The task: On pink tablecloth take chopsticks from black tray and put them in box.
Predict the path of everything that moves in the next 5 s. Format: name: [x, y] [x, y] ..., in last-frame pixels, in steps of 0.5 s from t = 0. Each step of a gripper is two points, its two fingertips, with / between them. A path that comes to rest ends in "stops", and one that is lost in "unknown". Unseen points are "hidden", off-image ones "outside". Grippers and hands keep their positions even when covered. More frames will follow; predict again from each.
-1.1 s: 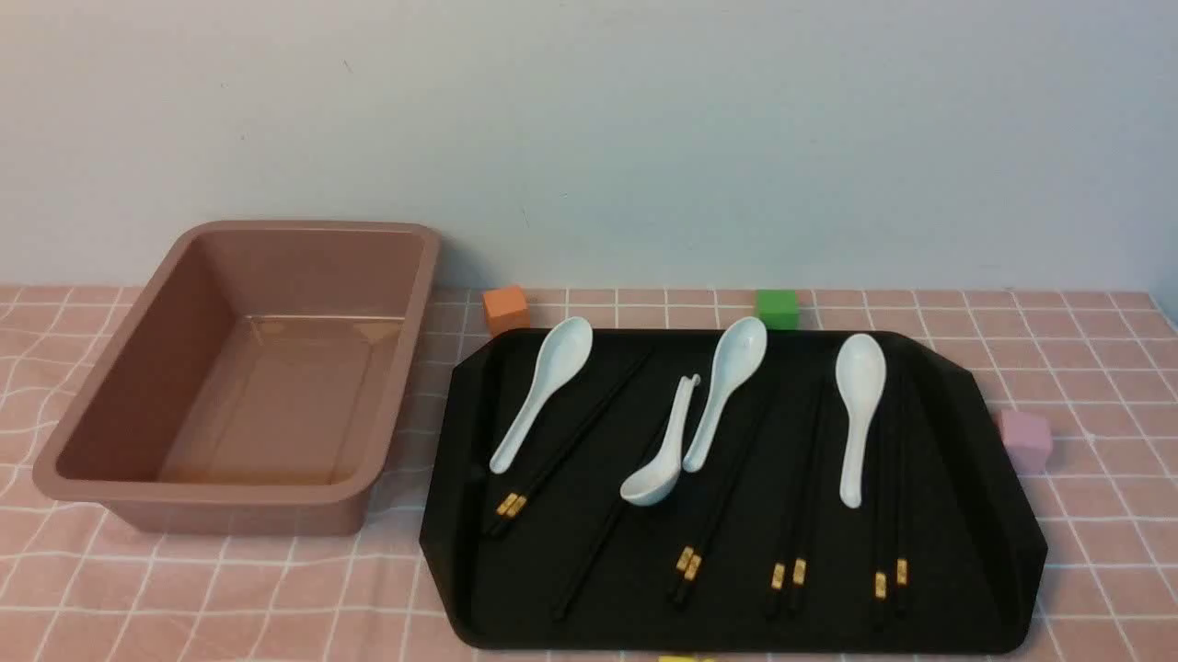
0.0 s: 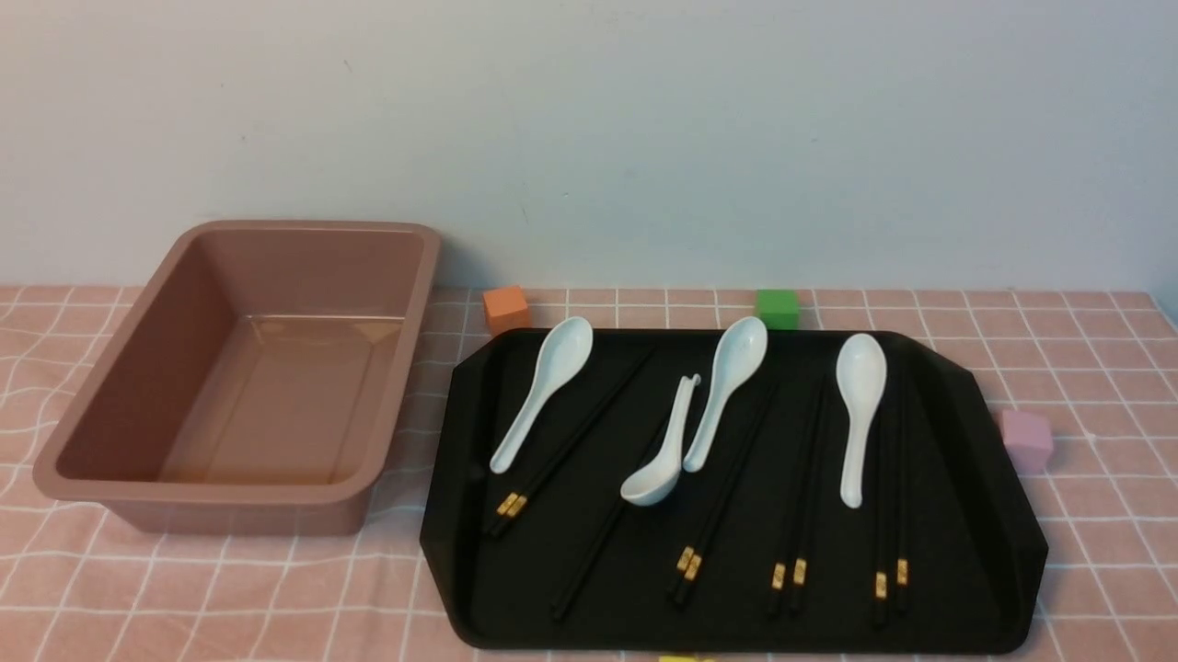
black chopstick with gold band: [880, 502] [880, 502] [880, 502] [880, 502] [882, 502] [886, 502] [899, 504] [919, 477] [759, 331] [381, 237] [264, 319]
black chopstick with gold band: [902, 491] [902, 491] [902, 491] [902, 491] [901, 491] [899, 491] [908, 495] [926, 465] [766, 319] [387, 224] [303, 310]
robot's right gripper: outside outside [1059, 595]/[1069, 595] [913, 544]/[943, 543] [864, 553]/[939, 562] [866, 564]/[931, 569] [890, 565]/[913, 566] [944, 546]/[970, 546] [802, 416]/[827, 416] [305, 299]/[332, 296] [292, 378]/[332, 372]

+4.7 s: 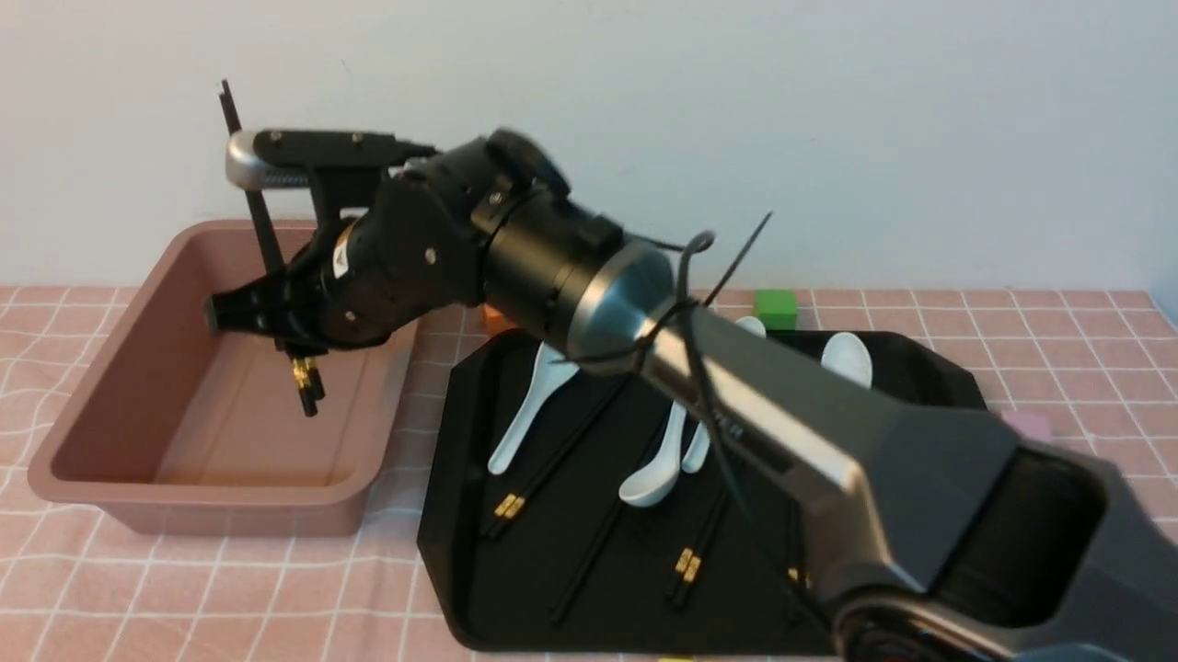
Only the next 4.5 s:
black chopstick with gold band: [267, 254] [261, 376] [260, 401] stops
black chopstick with gold band: [272, 239] [329, 372] [341, 399] stops
robot's right gripper: [279, 333]/[303, 330] [296, 373]/[348, 365] [389, 146]/[396, 143] [732, 267]/[732, 267] [1094, 427]/[1094, 427] outside outside stops

